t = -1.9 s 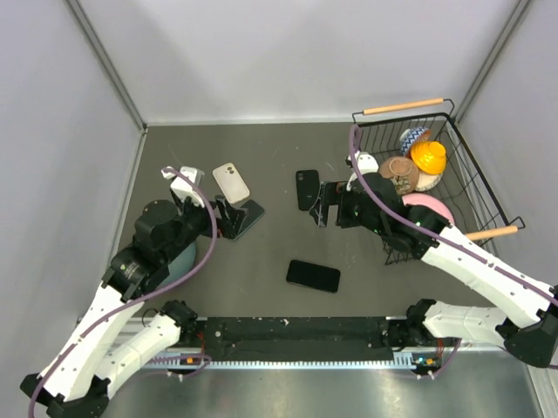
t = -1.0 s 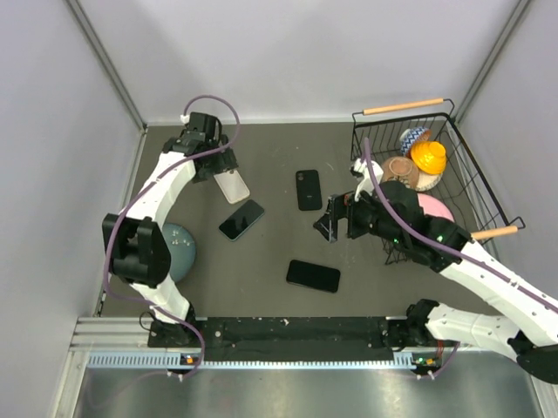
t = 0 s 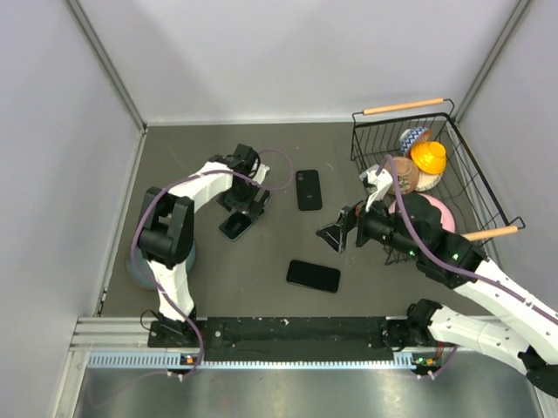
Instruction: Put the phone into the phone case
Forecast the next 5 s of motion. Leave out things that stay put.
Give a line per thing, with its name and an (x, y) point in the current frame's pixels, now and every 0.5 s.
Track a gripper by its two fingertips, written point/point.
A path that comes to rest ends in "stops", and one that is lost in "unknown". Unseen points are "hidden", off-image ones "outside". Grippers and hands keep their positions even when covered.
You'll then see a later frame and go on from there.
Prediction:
teal phone: (242, 219) (242, 219) (243, 221) (245, 226) (250, 237) (260, 242) (267, 237) (275, 231) (285, 224) (291, 219) (294, 220)
robot's left gripper: (231, 211)/(254, 222) (229, 212)/(251, 224) (232, 218)/(252, 229) (234, 223)/(253, 231) (241, 240)/(261, 239) (253, 245)/(270, 241) (261, 243)/(276, 238) (261, 237)/(277, 231) (234, 191)/(255, 183) (211, 186)/(227, 178) (215, 194)/(225, 189)
robot's right gripper: (316, 230)/(340, 214) (318, 230)/(341, 215) (322, 231)/(345, 217) (313, 230)/(337, 223) (296, 225)/(309, 228) (286, 227)/(296, 231) (275, 227)/(283, 230) (276, 222)/(277, 222) (291, 213)/(291, 213) (297, 209)/(297, 209) (299, 209)/(299, 209)

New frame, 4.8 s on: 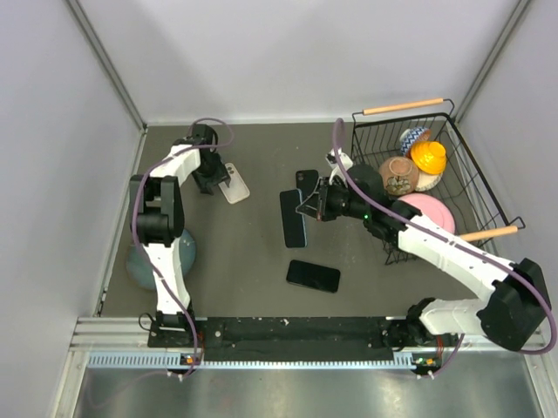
teal phone: (293, 219) (296, 222) (301, 234) (293, 235) (282, 236) (267, 238) stops
beige phone case: (231, 183) (233, 185) (250, 221) (257, 233) (260, 239) stops
robot's left gripper: (213, 193)/(226, 186) (223, 194)/(223, 194) (237, 229)/(237, 229) (246, 250)/(258, 247) (236, 230)/(236, 230) (241, 240)/(241, 240) (245, 241)/(245, 241) (248, 242)/(248, 242) stops
robot's right gripper: (299, 209)/(299, 209) (303, 212)/(303, 212) (307, 224)/(307, 224) (306, 228)/(306, 228) (288, 227)/(288, 227) (268, 228)/(268, 228) stops

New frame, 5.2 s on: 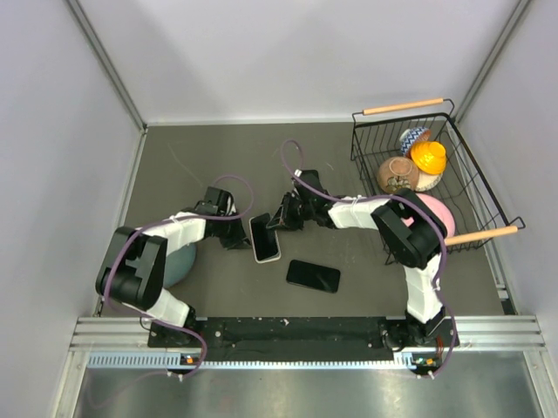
teal phone: (264, 237) (267, 239) (267, 239) (267, 239) (267, 239) (265, 238) (263, 237) (265, 237) (269, 230) (267, 216) (266, 214)
beige phone case: (265, 239) (267, 239) (267, 239) (267, 239) (267, 239) (265, 239) (263, 237) (265, 237) (269, 230) (267, 216) (266, 214)
robot's left gripper: (252, 246)/(252, 246) (247, 242)/(251, 240) (249, 237)/(255, 234) (253, 240)/(257, 239) (255, 240)/(256, 240) (254, 240)/(254, 240) (252, 241)/(252, 241) (251, 242)/(252, 242) (239, 237)/(253, 228) (252, 221)/(261, 214) (260, 218)/(261, 217)
robot's right gripper: (268, 228)/(270, 228) (269, 228)/(283, 231) (268, 236)/(283, 238) (265, 236)/(279, 239) (265, 234)/(278, 239) (261, 232)/(273, 238) (264, 234)/(268, 236) (269, 236)/(269, 236) (274, 229)/(275, 229) (275, 212)/(275, 212) (272, 212)/(273, 212)

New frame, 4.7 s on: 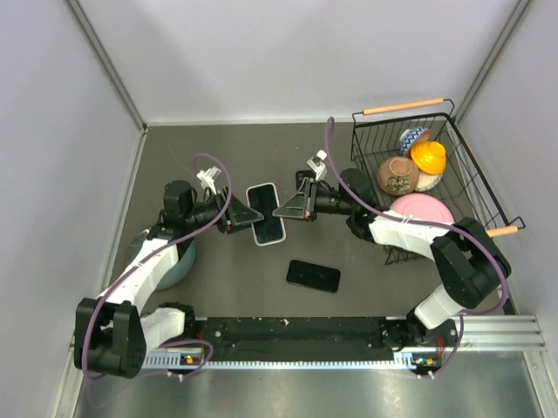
robot's left gripper: (257, 221)/(263, 216) (261, 217)/(261, 216) (261, 214)/(262, 213) (261, 213)/(262, 212) (262, 214)/(262, 213) (262, 215)/(262, 215) (261, 218)/(261, 218) (261, 219)/(261, 220) (261, 217)/(261, 216) (261, 213)/(260, 212) (259, 209)/(259, 208)
robot's right gripper: (274, 213)/(274, 213) (272, 213)/(274, 215) (274, 229)/(277, 231) (272, 230)/(273, 232) (272, 230)/(274, 232) (275, 233)/(277, 234) (279, 236)/(280, 235) (283, 241)/(284, 240) (282, 239)/(282, 239) (276, 239)/(277, 239) (274, 235)/(276, 235)

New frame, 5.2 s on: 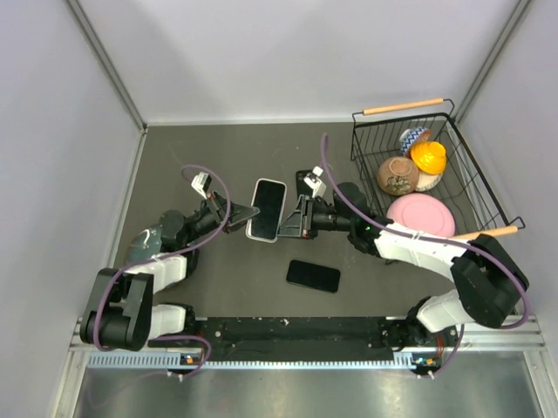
robot's left gripper: (260, 211)/(260, 210) (260, 209)/(259, 208) (248, 206)/(261, 204) (247, 216)/(266, 228) (257, 212)/(274, 230) (259, 212)/(274, 227) (256, 211)/(271, 227) (256, 211)/(272, 228) (260, 212)/(273, 228) (267, 220)/(269, 223) (263, 217)/(271, 227)
robot's right gripper: (273, 231)/(275, 232) (269, 226)/(270, 226) (275, 217)/(275, 217) (275, 218)/(275, 218) (274, 219)/(274, 219) (273, 218)/(273, 218) (272, 221)/(273, 221) (272, 223)/(273, 223) stops

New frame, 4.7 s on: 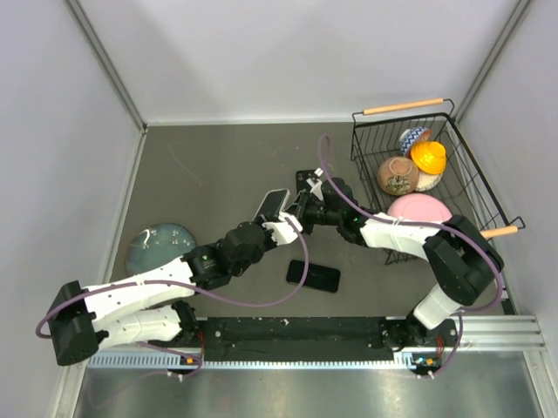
teal phone: (269, 211) (273, 209) (274, 211) hidden hidden hidden (268, 233) (273, 233) (277, 233) (280, 232) (284, 237)
beige phone case: (269, 211) (273, 209) (275, 211) (271, 223) (268, 234) stops
robot's left gripper: (265, 219)/(270, 224) (264, 218)/(271, 226) (265, 221)/(265, 221) (247, 216)/(247, 216) (238, 222)/(238, 222) (243, 231)/(243, 231) (251, 239)/(251, 239) (251, 237)/(251, 237) (254, 239)/(254, 239) (256, 236)/(256, 236) (260, 238)/(260, 238)
robot's right gripper: (271, 225)/(271, 225) (273, 225)/(273, 226) (272, 226)/(272, 226) (275, 238)/(275, 238) (273, 246)/(274, 246) (273, 214)/(280, 210) (301, 252)/(301, 227) (304, 235)/(305, 211) (301, 227)/(300, 211) (300, 233)/(298, 220) (303, 230)/(303, 229)

